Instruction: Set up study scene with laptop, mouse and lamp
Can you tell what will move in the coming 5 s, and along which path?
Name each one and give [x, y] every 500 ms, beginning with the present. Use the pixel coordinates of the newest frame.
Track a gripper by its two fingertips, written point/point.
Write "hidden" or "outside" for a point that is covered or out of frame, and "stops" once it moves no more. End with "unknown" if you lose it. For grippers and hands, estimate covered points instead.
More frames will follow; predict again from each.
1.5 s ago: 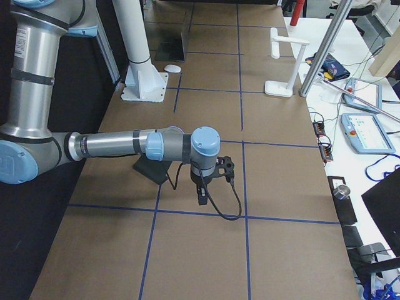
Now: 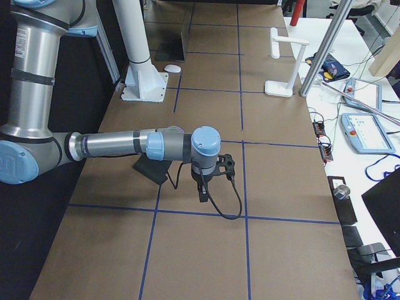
robot's left gripper: outside outside/[211, 1] [209, 3]/[208, 7] [200, 8]/[204, 13] [187, 13]/[194, 19] [178, 13]/[187, 19] [179, 14]/[190, 19] [179, 18]/[190, 21] [177, 21]/[189, 25] [180, 25]/[190, 27] [185, 27]/[186, 28]
robot's right gripper: [200, 177]/[202, 198] [202, 173]/[205, 194] [203, 171]/[206, 192] [202, 171]/[206, 192] [202, 172]/[205, 193] [202, 171]/[205, 192] [203, 170]/[207, 190] [203, 170]/[207, 190] [203, 169]/[208, 190] [203, 168]/[208, 188] [203, 166]/[208, 186]

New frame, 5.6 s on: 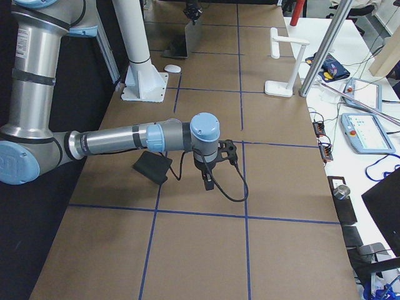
grey open laptop: [184, 43] [202, 50] [220, 57] [224, 64] [228, 72] [232, 80] [234, 81] stops
robot's left gripper: [194, 24]/[195, 24] [215, 27]/[216, 27] [229, 36]/[230, 36] [239, 47]/[240, 47] [243, 60]/[244, 60] [246, 64]/[247, 64] [248, 65]/[249, 65] [249, 64]/[254, 63] [245, 58]/[260, 55] [236, 50]/[251, 47] [228, 43]/[243, 41]
robot's right gripper: [203, 167]/[208, 187] [203, 168]/[207, 188] [202, 170]/[206, 191] [202, 172]/[205, 192] [201, 174]/[204, 195] [201, 174]/[204, 195] [201, 174]/[204, 195] [201, 174]/[204, 195] [202, 172]/[204, 193] [204, 161]/[204, 181] [199, 154]/[195, 172]

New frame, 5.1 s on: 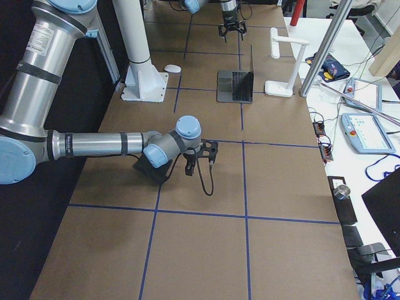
black mouse pad: [152, 167] [152, 167] [152, 167] [152, 167] [152, 167] [152, 166] [152, 161] [152, 157] [156, 150] [175, 139] [198, 128]
robot's left gripper: [227, 42]/[242, 40] [216, 38]/[230, 38] [211, 38]/[224, 39] [210, 39]/[223, 40] [210, 39]/[222, 40] [209, 39]/[222, 40] [209, 40]/[222, 40] [203, 38]/[212, 41] [187, 42]/[191, 49] [182, 45]/[181, 54] [181, 44]/[179, 53]
robot's right gripper: [196, 155]/[192, 172] [188, 158]/[181, 175] [175, 164]/[167, 179] [166, 177]/[157, 192] [164, 176]/[156, 190] [162, 172]/[156, 183] [159, 176]/[159, 177] [162, 165]/[162, 166] [172, 150]/[171, 150] [189, 138]/[189, 139] [212, 129]/[212, 129]

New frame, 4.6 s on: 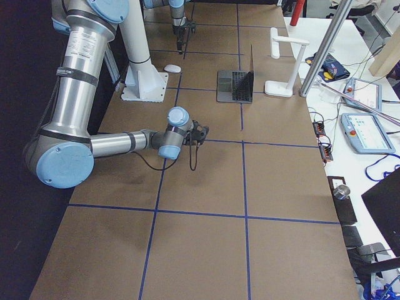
black mouse pad: [179, 137] [202, 126] [220, 119] [228, 118] [232, 120] [232, 122] stops
robot's left gripper: [182, 45]/[181, 54] [181, 44]/[179, 53] [181, 45]/[178, 53] [181, 45]/[178, 53] [182, 47]/[178, 55] [184, 52]/[177, 61] [181, 59]/[175, 66] [180, 62]/[175, 69] [178, 64]/[174, 71] stops
robot's right gripper: [193, 137]/[193, 137] [215, 128]/[215, 128] [232, 120]/[232, 120] [241, 118]/[241, 119] [245, 112]/[242, 119] [251, 106]/[245, 120] stops

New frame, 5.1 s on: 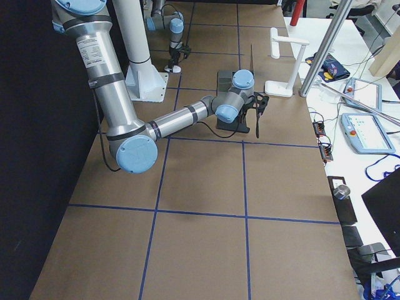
white computer mouse: [173, 69] [173, 69] [176, 68] [179, 68] [182, 67] hidden hidden hidden hidden hidden hidden
robot's left gripper: [176, 64]/[171, 72] [175, 65]/[171, 72] [174, 66]/[171, 71] [175, 64]/[172, 69] [184, 65]/[181, 70] [194, 75]/[191, 80] [206, 90]/[204, 96] [218, 102]/[217, 108] [226, 109]/[225, 115] [226, 114]/[225, 119] [226, 115]/[225, 121]
robot's right gripper: [249, 106]/[242, 121] [248, 105]/[242, 120] [248, 105]/[242, 120] [247, 105]/[241, 120] [246, 107]/[240, 122] [243, 114]/[236, 130] [238, 124]/[232, 140] [236, 128]/[230, 145] stops

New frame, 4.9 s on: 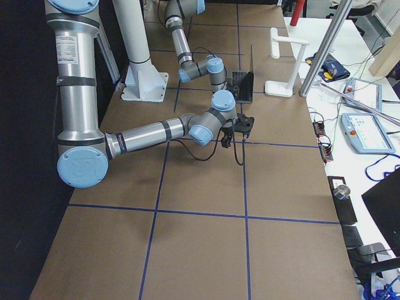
robot's left gripper: [226, 115]/[225, 121] [228, 115]/[227, 121] [230, 115]/[229, 121] [230, 114]/[229, 121] [228, 112]/[228, 120] [223, 104]/[223, 112] [220, 89]/[219, 96] [222, 72]/[221, 78] [227, 57]/[224, 63] [231, 40]/[227, 46] [233, 25]/[229, 32]
robot's right gripper: [235, 129]/[229, 145] [236, 129]/[229, 145] [236, 129]/[229, 145] [236, 128]/[229, 144] [235, 128]/[229, 144] [236, 128]/[230, 144] [236, 129]/[230, 146] [230, 140]/[225, 159] [224, 153]/[222, 173] [212, 172]/[212, 193] [195, 187]/[198, 209]

